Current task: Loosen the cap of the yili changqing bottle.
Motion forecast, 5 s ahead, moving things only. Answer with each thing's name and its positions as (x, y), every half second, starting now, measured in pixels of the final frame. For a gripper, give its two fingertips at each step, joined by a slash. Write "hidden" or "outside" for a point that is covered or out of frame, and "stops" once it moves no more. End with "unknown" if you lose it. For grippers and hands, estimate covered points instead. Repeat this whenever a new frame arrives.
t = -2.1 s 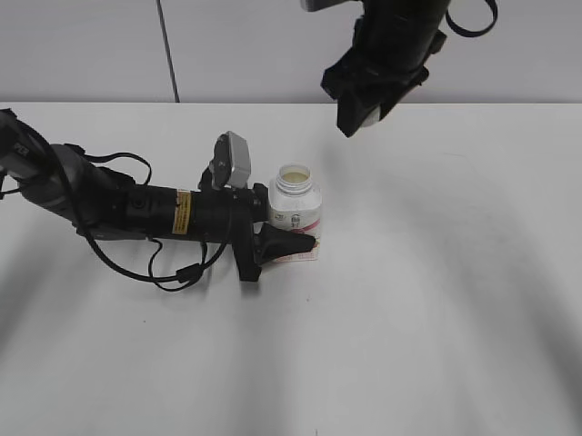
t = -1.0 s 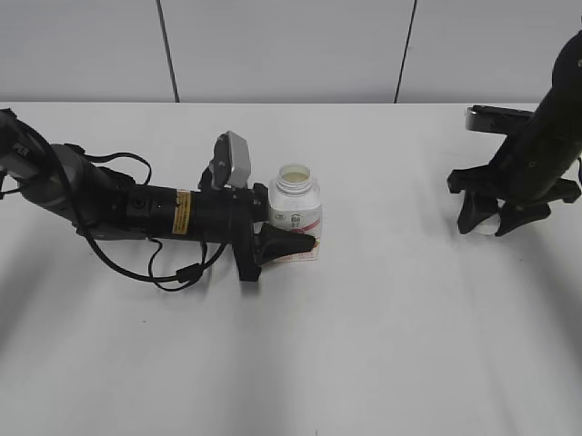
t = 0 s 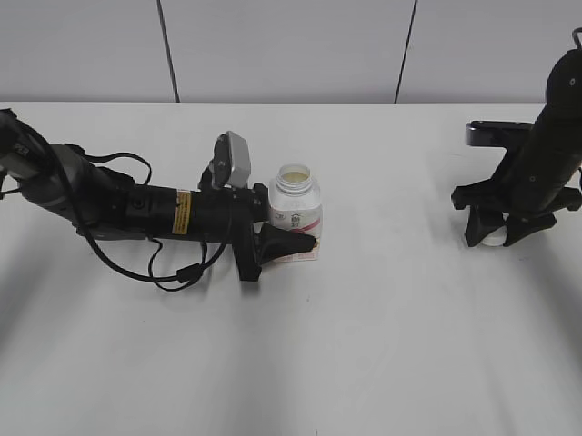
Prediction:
white bottle cap: (491, 233) (485, 241) stops
robot's left gripper: (311, 221)/(316, 243) (311, 221)/(316, 243) (312, 221)/(317, 243) (311, 217)/(317, 248) (311, 206)/(319, 244) (313, 190)/(319, 225) (300, 160)/(306, 195) (241, 76)/(254, 112) (121, 62)/(151, 99) (103, 66)/(143, 80) (88, 134)/(131, 138)
robot's right gripper: (471, 244)/(499, 243) (464, 246)/(507, 245) (468, 226)/(513, 227) (468, 228)/(513, 230) (468, 230)/(513, 232) (472, 239)/(517, 241) (474, 214)/(520, 216) (477, 195)/(523, 197) (479, 196)/(526, 199) (488, 179)/(536, 181) (497, 157)/(546, 160)

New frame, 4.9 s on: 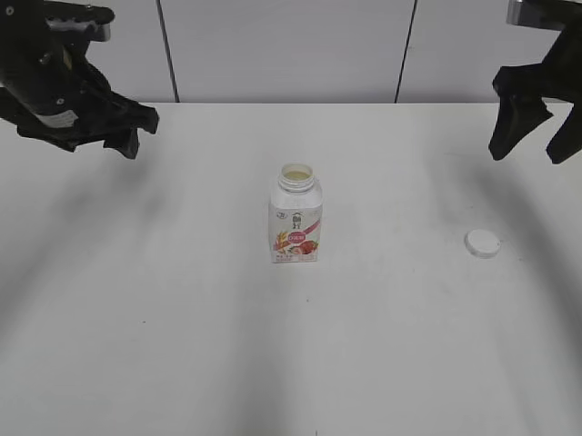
robot's left gripper: (88, 134)/(131, 140) (61, 134)/(109, 136) (47, 156)/(99, 155) outside/(43, 130) outside outside stops
robot's right gripper: (497, 157)/(546, 160) (502, 146)/(552, 149) (533, 149)/outside outside outside outside outside stops

